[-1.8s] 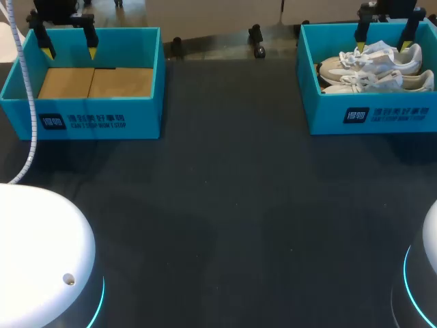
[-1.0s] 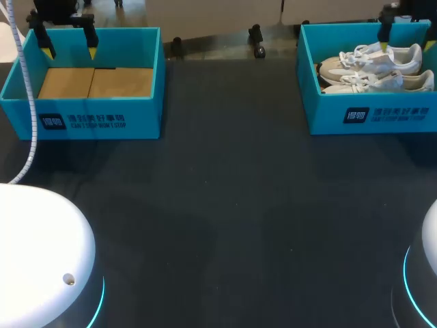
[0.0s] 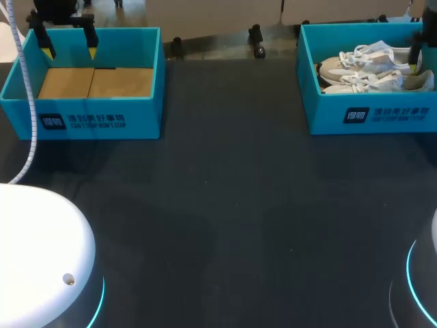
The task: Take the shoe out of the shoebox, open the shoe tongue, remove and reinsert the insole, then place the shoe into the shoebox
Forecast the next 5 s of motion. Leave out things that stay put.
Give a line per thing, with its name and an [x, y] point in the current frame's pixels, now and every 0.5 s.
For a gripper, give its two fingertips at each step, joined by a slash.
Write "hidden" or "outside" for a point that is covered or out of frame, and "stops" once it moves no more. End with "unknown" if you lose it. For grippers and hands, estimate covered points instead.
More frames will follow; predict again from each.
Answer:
white sneaker: [378, 92] [378, 92] [378, 92] [378, 92] [380, 87] [384, 71] [384, 51] [374, 39] [348, 50] [321, 72] [292, 100]
robot's right gripper: [415, 72]/outside [419, 79]/outside [416, 87]/outside [420, 94]/[433, 94] [431, 93]/[436, 93] outside outside [436, 34]/outside [410, 49]/[415, 48] [390, 69]/[395, 69] [365, 99]/[370, 99]

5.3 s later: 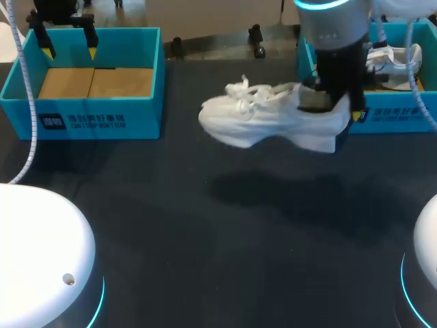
white sneaker: [274, 118] [242, 148] [236, 157] [236, 168] [235, 186] [234, 204] [233, 218] stops
robot's right gripper: [347, 121]/[352, 121] [316, 151]/[321, 151] [310, 155]/[315, 155] [311, 161]/[316, 161] [307, 190]/[312, 190] [301, 205]/[306, 205] [297, 209]/[301, 209] [293, 213]/[300, 212] [277, 206]/[312, 203] [264, 196]/[302, 182] [259, 191]/[287, 162]

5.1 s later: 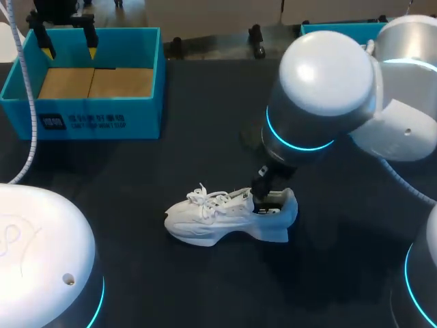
robot's right gripper: [261, 192]/[286, 162] [269, 197]/[282, 161] [269, 200]/[278, 163] [281, 203]/[279, 164] [294, 211]/[289, 173] [298, 214]/[295, 178] [308, 224]/[304, 190] [323, 231]/[321, 198] [321, 231]/[321, 198] [320, 229]/[320, 197] [302, 226]/[302, 194]

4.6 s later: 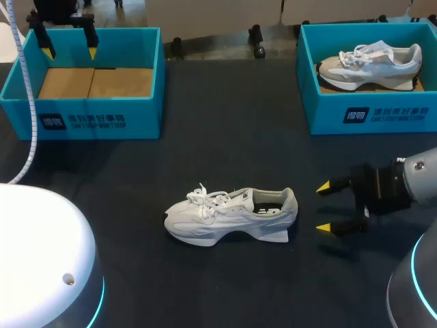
robot's left gripper: [56, 57]/[91, 56] [56, 57]/[91, 56] [56, 57]/[91, 56] [56, 57]/[91, 56] [56, 57]/[91, 56] [56, 57]/[91, 56] [56, 57]/[91, 56] [56, 57]/[91, 56] [63, 66]/[100, 65] [79, 87]/[117, 85] [93, 110]/[133, 109]
robot's right gripper: [319, 228]/[319, 196] [298, 225]/[299, 194] [287, 229]/[287, 198] [280, 230]/[280, 199] [274, 234]/[273, 203] [273, 234]/[272, 207] [276, 232]/[274, 205] stops

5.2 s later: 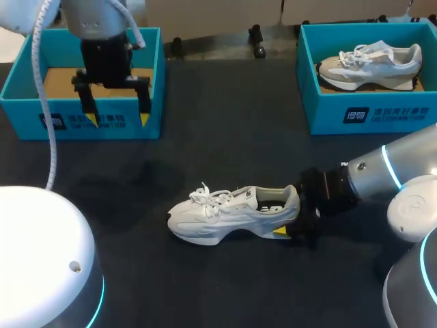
robot's left gripper: [100, 122]/[141, 121] [124, 150]/[166, 150] [157, 169]/[199, 170] [186, 180]/[227, 183] [213, 182]/[253, 185] [229, 183]/[267, 190] [228, 187]/[264, 195] [221, 195]/[257, 201] [207, 195]/[244, 200] [195, 193]/[234, 197] [199, 196]/[222, 198]

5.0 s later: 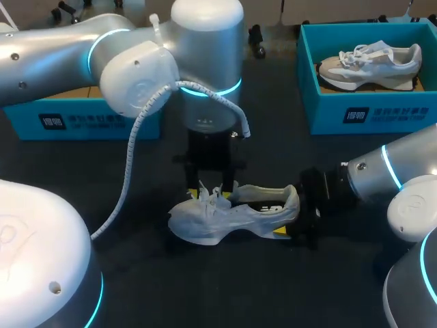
robot's left gripper: [199, 196]/[222, 198] [205, 193]/[207, 193] [181, 195]/[183, 195] [171, 213]/[174, 213] [157, 215]/[186, 215] [161, 196]/[198, 205] [169, 177]/[199, 198] [192, 176]/[199, 194] [216, 184]/[216, 185] [237, 182]/[237, 182] [251, 182]/[251, 183]

